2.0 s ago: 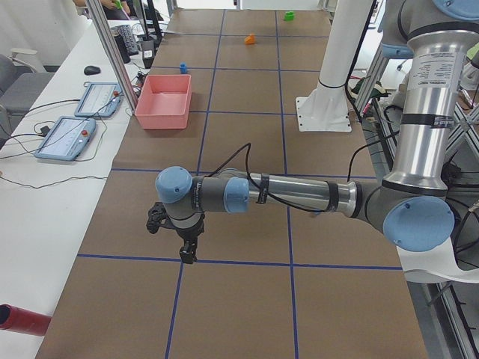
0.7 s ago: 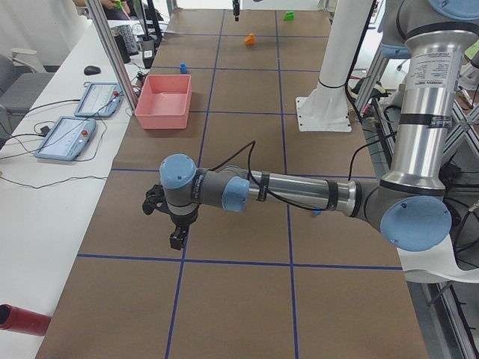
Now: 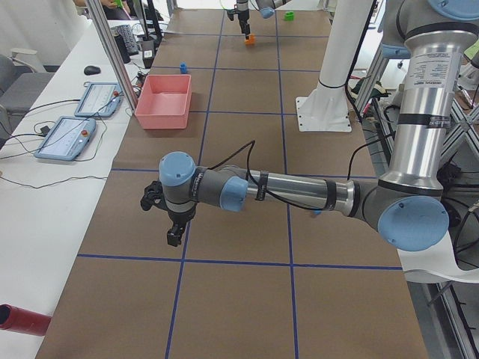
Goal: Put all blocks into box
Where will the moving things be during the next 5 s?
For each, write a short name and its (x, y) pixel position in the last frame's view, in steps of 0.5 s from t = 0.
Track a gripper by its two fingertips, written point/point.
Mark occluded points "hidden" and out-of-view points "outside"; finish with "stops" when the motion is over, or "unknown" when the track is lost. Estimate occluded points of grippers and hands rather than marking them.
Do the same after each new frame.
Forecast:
orange block: (250, 39) (250, 39) (248, 35) (244, 29) (240, 23) (224, 20) (209, 22) (199, 35) (189, 48) (181, 56) (176, 60)
robot's left gripper: (178, 242)/(190, 218) (178, 241)/(190, 217) (178, 241)/(190, 217) (178, 240)/(190, 217) (182, 219)/(195, 198) (205, 200)/(217, 182) (220, 196)/(231, 180) (221, 199)/(231, 184) (224, 201)/(233, 187) (226, 200)/(233, 191) (229, 196)/(233, 191)
robot's right gripper: (247, 41)/(243, 36) (253, 42)/(250, 37) (253, 43)/(251, 39) (251, 41)/(250, 39) (243, 26)/(242, 24) (224, 15)/(224, 14) (211, 24)/(212, 22) (199, 36)/(200, 34) (190, 50)/(191, 48) (185, 58)/(186, 56) (180, 62)/(181, 59)

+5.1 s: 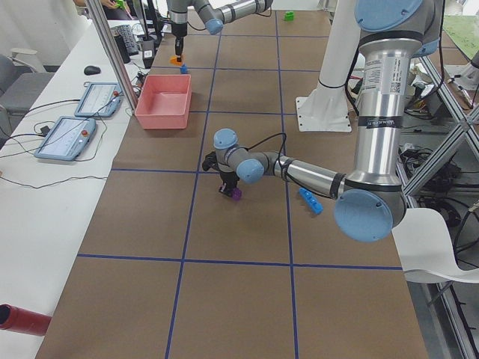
orange block: (176, 61) (172, 75) (168, 89) (166, 96) stops
purple block: (231, 192) (222, 167) (212, 142) (195, 114) (173, 90) (159, 86) (160, 87) (164, 97) (170, 111) stops
robot's left gripper: (230, 195)/(234, 190) (234, 182)/(237, 176) (222, 158)/(225, 152) (196, 110)/(197, 103) (173, 94)/(174, 87) (162, 91)/(163, 85) (162, 91)/(163, 86) (164, 92)/(165, 87) (166, 96)/(168, 84) (167, 94)/(168, 79) (182, 108)/(187, 92)
robot's right gripper: (179, 63)/(180, 60) (171, 74)/(172, 71) (167, 73)/(169, 66) (173, 53)/(173, 45) (181, 50)/(178, 41) (183, 57)/(181, 49) (183, 70)/(183, 61) (185, 72)/(185, 65) (182, 68)/(182, 64) (172, 54)/(172, 51) (172, 64)/(174, 61)

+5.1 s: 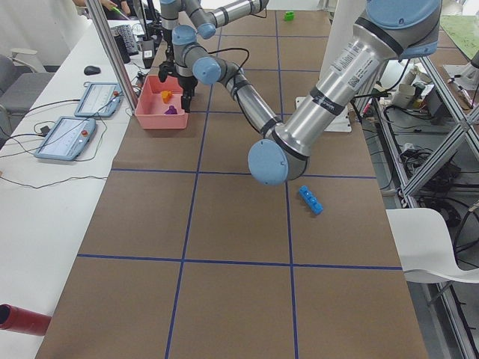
small blue block: hidden hidden hidden (165, 81) (170, 91) (176, 101) stops
long blue block: (311, 200) (311, 200) (311, 200) (311, 200) (311, 200) (311, 200) (311, 199) (311, 199) (311, 197) (313, 186) (293, 164)
robot's left gripper: (186, 111)/(191, 96) (227, 153)/(234, 138) (267, 184)/(276, 170) (298, 192)/(306, 178) (302, 193)/(310, 179) (301, 196)/(310, 182) (304, 200)/(312, 186) (304, 202)/(312, 190) (307, 200)/(312, 194) (309, 188)/(313, 183) (304, 171)/(307, 164)
robot's right gripper: (172, 66)/(174, 63) (169, 81)/(170, 78) (166, 83)/(168, 79) (166, 85)/(168, 82) (167, 86)/(168, 82) (163, 84)/(168, 76) (159, 75)/(165, 67) (164, 57)/(169, 48) (169, 34)/(173, 24) (177, 9)/outside (211, 11)/(209, 1)

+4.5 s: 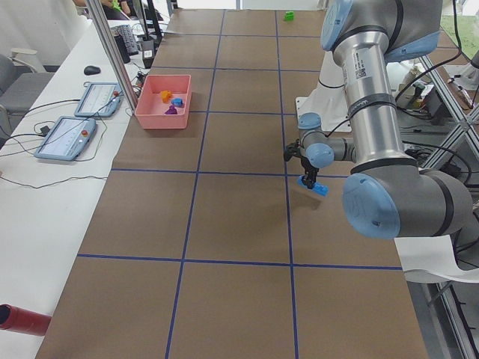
long blue block: (313, 185) (292, 164) (270, 141) (229, 117) (188, 93) (162, 77) (163, 78) (162, 79) (161, 81) (165, 92) (169, 103)
robot's left gripper: (310, 188)/(313, 183) (304, 170)/(306, 164) (267, 144)/(269, 138) (212, 106)/(214, 101) (173, 84)/(174, 78) (160, 82)/(161, 76) (161, 82)/(162, 77) (162, 81)/(164, 76) (159, 84)/(161, 76) (160, 86)/(162, 72) (162, 86)/(164, 72)
robot's right gripper: (177, 9)/outside (211, 11)/(209, 2) (236, 21)/(233, 13) (255, 17)/(251, 10) (266, 13)/(261, 7) (272, 16)/(267, 11) (280, 19)/(275, 14) (289, 19)/(284, 14) (291, 19)/(286, 14) (289, 19)/(286, 15) (283, 14)/(281, 12)

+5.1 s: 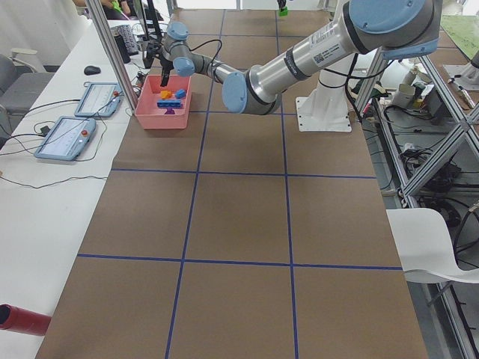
green block: (283, 11) hidden hidden hidden (190, 40) (184, 63) (178, 86) (177, 93) stops
robot's left gripper: (162, 87)/(164, 72) (170, 90)/(171, 77) (178, 101)/(182, 90) (189, 145)/(195, 132) (186, 188)/(198, 175) (179, 223)/(195, 209) (172, 252)/(190, 234) (173, 262)/(190, 241) (176, 270)/(192, 248) (187, 277)/(202, 253) (200, 275)/(211, 250)
robot's right gripper: (282, 13)/(280, 11) outside outside (202, 10)/(202, 7) (181, 41)/(181, 39) (168, 64)/(169, 62) (164, 71)/(166, 66) (167, 49)/(168, 41) (194, 23)/(192, 14) (223, 17)/(221, 11) (241, 18)/(239, 13)

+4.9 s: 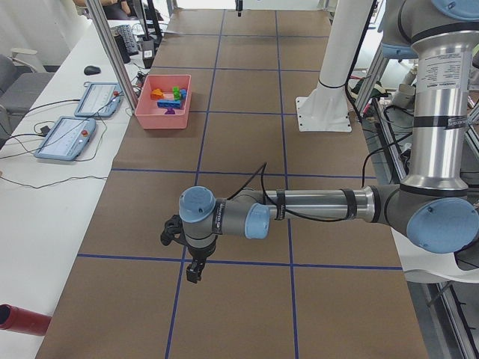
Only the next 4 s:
robot's left gripper: (198, 277)/(210, 252) (203, 271)/(213, 245) stops
robot's right gripper: (240, 18)/(238, 13) (240, 10)/(240, 5) (241, 5)/(242, 0) (241, 7)/(242, 3) (242, 11)/(242, 7) (241, 10)/(240, 6) (241, 5)/outside stops

